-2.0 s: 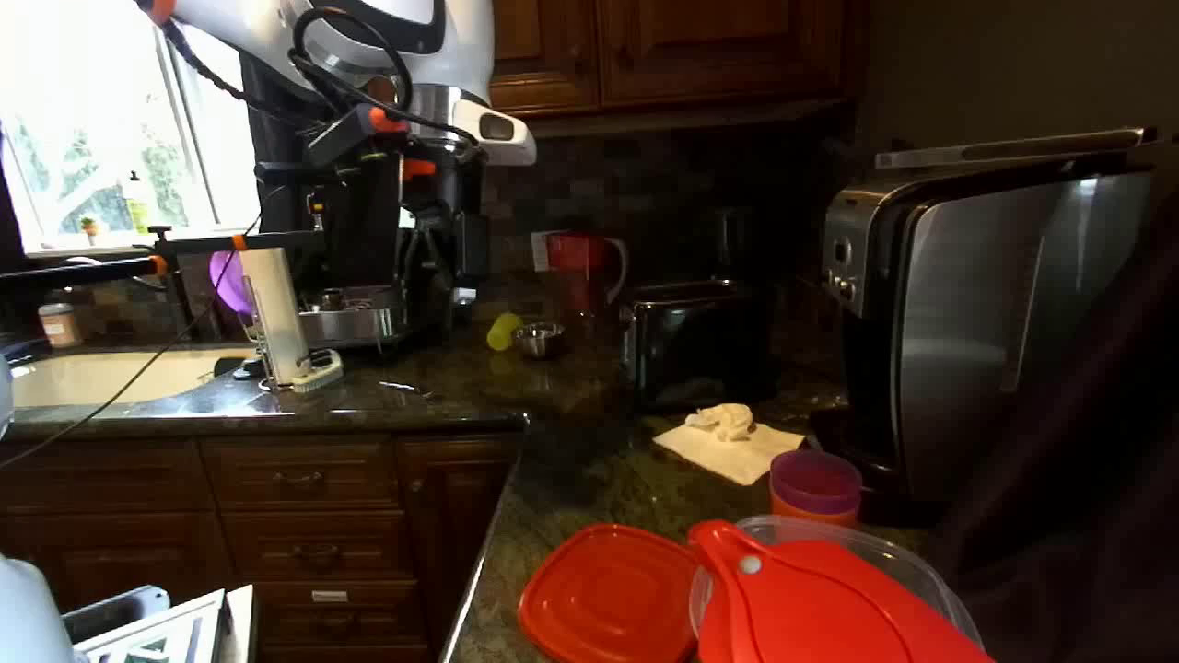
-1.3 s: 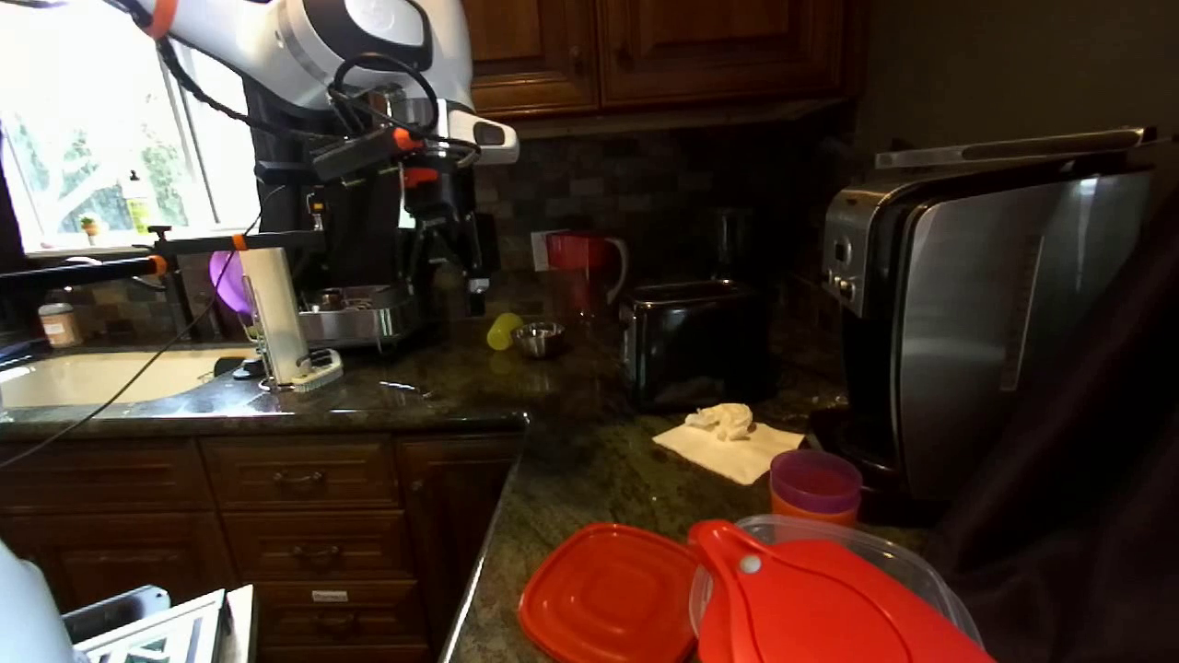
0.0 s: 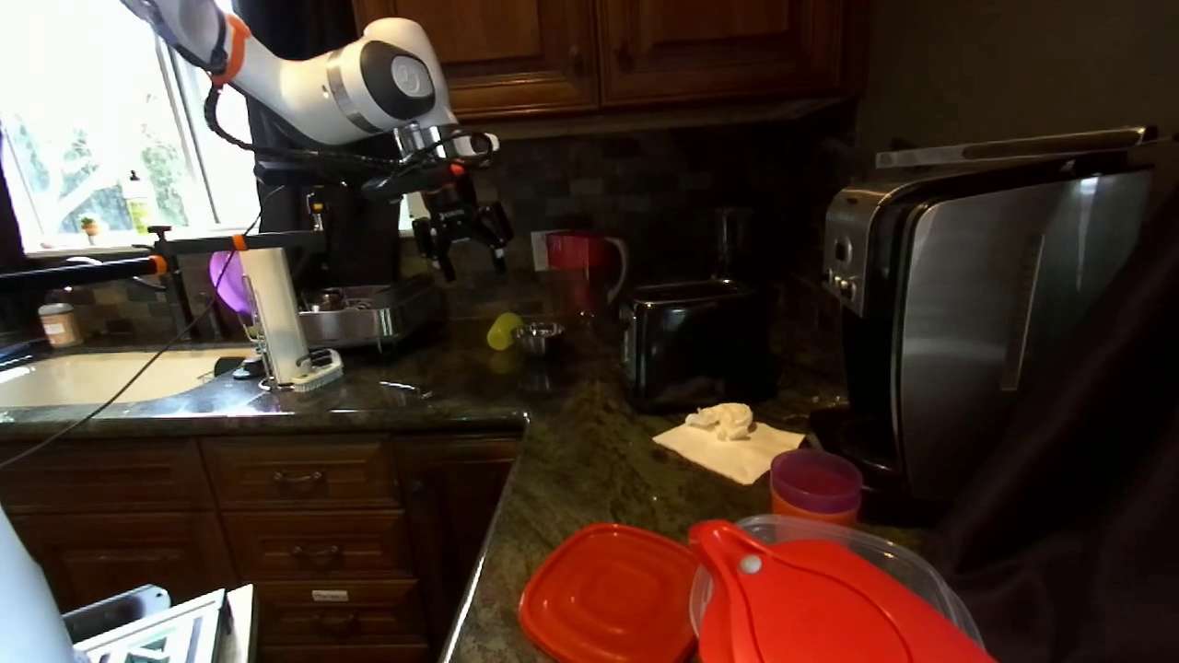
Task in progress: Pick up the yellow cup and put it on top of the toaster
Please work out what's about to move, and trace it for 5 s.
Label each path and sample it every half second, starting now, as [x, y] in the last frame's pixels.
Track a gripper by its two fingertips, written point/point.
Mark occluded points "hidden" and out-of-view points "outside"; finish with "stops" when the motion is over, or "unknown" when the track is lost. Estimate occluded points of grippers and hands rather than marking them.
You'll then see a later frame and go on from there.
yellow cup: [503, 331] [503, 331] [503, 331] [503, 331] [503, 331] [503, 331] [503, 331] [503, 331] [503, 331] [502, 331] [496, 308]
gripper: [502, 272]/[455, 281] [496, 276]/[452, 283] [491, 277]/[447, 283] [514, 294]/[474, 297] [495, 301]/[456, 300] [503, 299]/[466, 297] [513, 311]/[478, 313] [518, 319]/[484, 322] [519, 331]/[485, 335] [516, 336]/[491, 339] [507, 319]/[482, 320]

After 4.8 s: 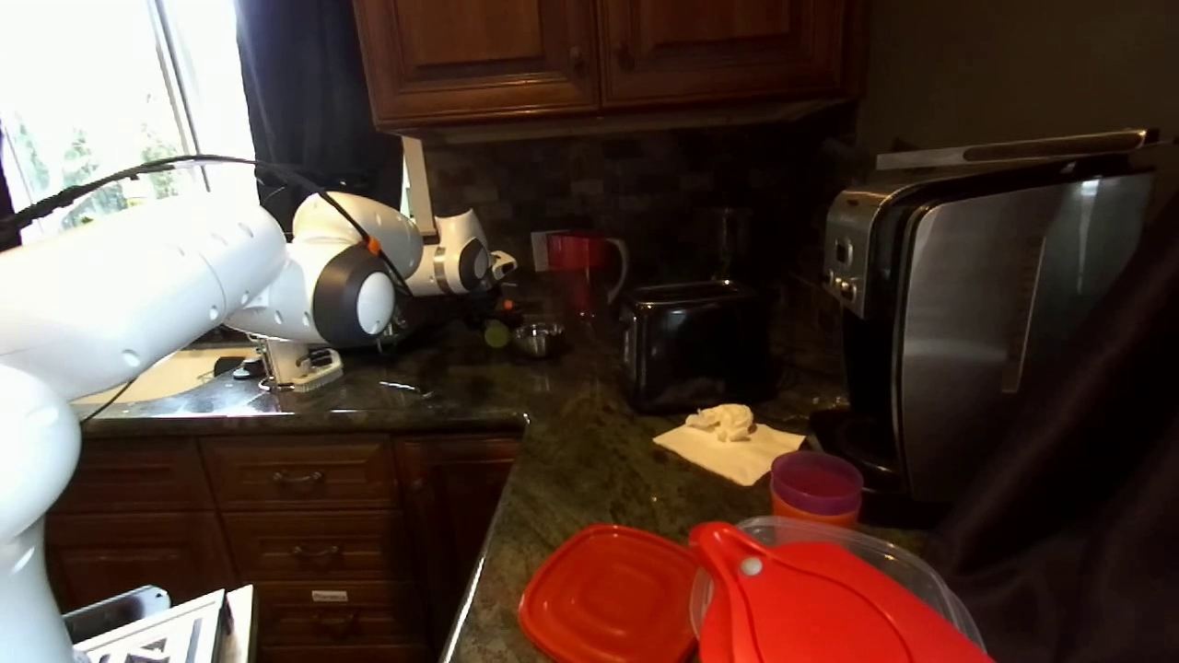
yellow cup: [499, 330] [495, 278] [536, 250] [561, 242] [585, 233] [608, 225] [609, 225] [636, 221] [649, 216] [643, 213] [637, 220]
gripper: [515, 335]/[490, 337] [506, 282]/[481, 282] [550, 257]/[529, 256] [581, 244]/[563, 243] [598, 240]/[581, 236] [615, 238]/[598, 231] [616, 238]/[598, 231] [646, 231]/[630, 223] [660, 238]/[653, 228] [645, 227]/[634, 211] [639, 239]/[631, 222]

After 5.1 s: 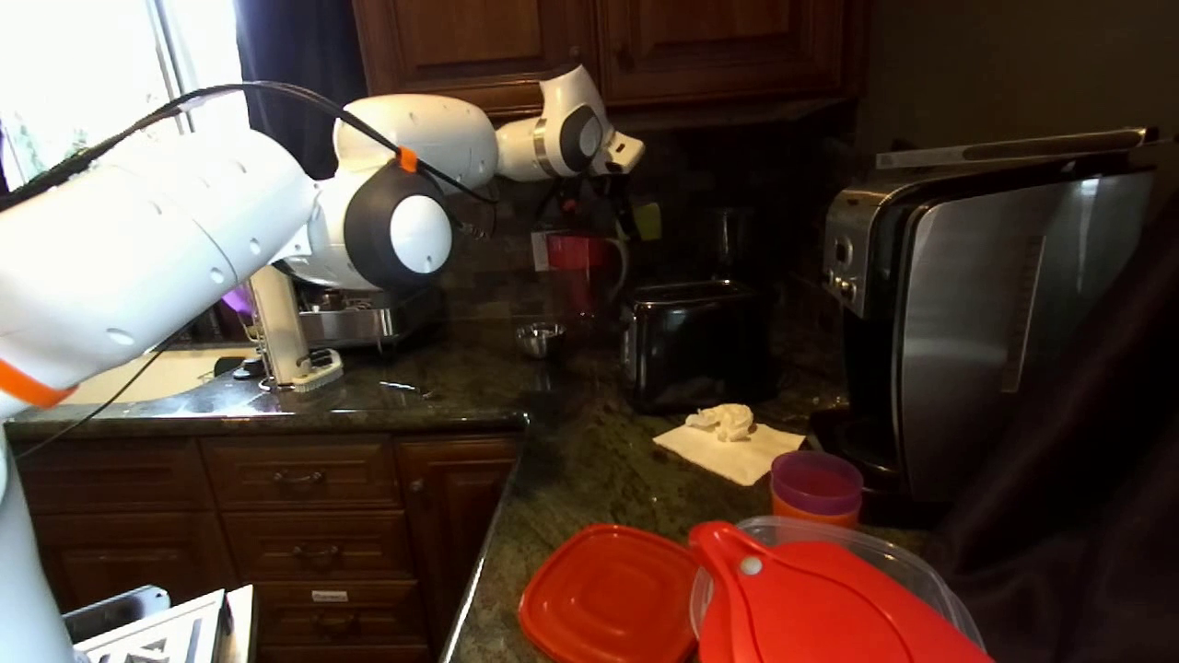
yellow cup: [636, 223] [656, 216] [662, 220] [666, 225] [670, 230] [683, 236] [696, 242] [702, 241] [704, 251] [690, 271] [680, 269]
gripper: [638, 238]/[632, 221] [652, 229]/[653, 210] [658, 226]/[658, 206] [653, 239]/[646, 223] [671, 242]/[657, 231] [700, 255]/[689, 247] [691, 256]/[688, 245] [690, 253]/[700, 242] [687, 261]/[709, 249] [670, 283]/[697, 274] [663, 282]/[688, 273]

